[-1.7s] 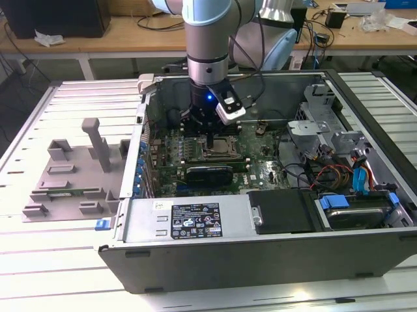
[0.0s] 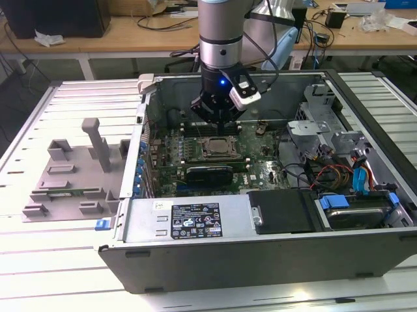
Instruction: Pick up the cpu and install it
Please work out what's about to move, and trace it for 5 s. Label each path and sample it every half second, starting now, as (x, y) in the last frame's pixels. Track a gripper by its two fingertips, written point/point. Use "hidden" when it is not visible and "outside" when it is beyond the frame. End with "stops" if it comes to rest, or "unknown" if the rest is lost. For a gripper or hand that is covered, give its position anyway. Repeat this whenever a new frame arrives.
gripper: (221, 135)/(221, 135) (221, 135)/(221, 135) (221, 135)/(221, 135) (221, 135)/(221, 135) (221, 134)/(221, 134) (221, 131)/(221, 131) (216, 130)/(216, 131) (204, 130)/(204, 130) (192, 131)/(191, 131) (188, 126)/(188, 126) (188, 122)/(187, 122)

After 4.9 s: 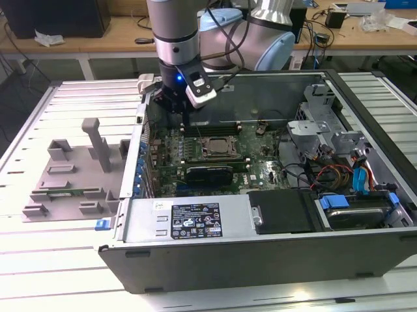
thin metal CPU socket lever: (198, 130) (198, 130) (198, 130) (206, 130) (213, 131) stops
gripper: (188, 122)/(187, 122) (188, 122)/(187, 122) (192, 121)/(192, 121) (202, 122)/(201, 122) (208, 122)/(208, 122) (210, 123)/(209, 123) (211, 125)/(210, 125) (213, 126)/(213, 126) (214, 126)/(214, 126) (217, 127)/(217, 127) (220, 127)/(219, 127)

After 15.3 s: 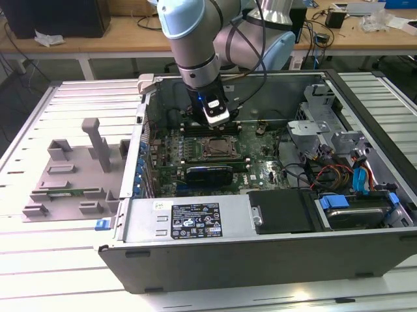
gripper: (220, 135)/(220, 135) (221, 136)/(221, 136) (222, 136)/(221, 136) (222, 135)/(221, 135) (222, 131)/(222, 131) (222, 130)/(222, 130) (222, 133)/(222, 133) (220, 138)/(220, 138) (218, 140)/(218, 140) (213, 141)/(212, 141) (213, 141)/(212, 141)

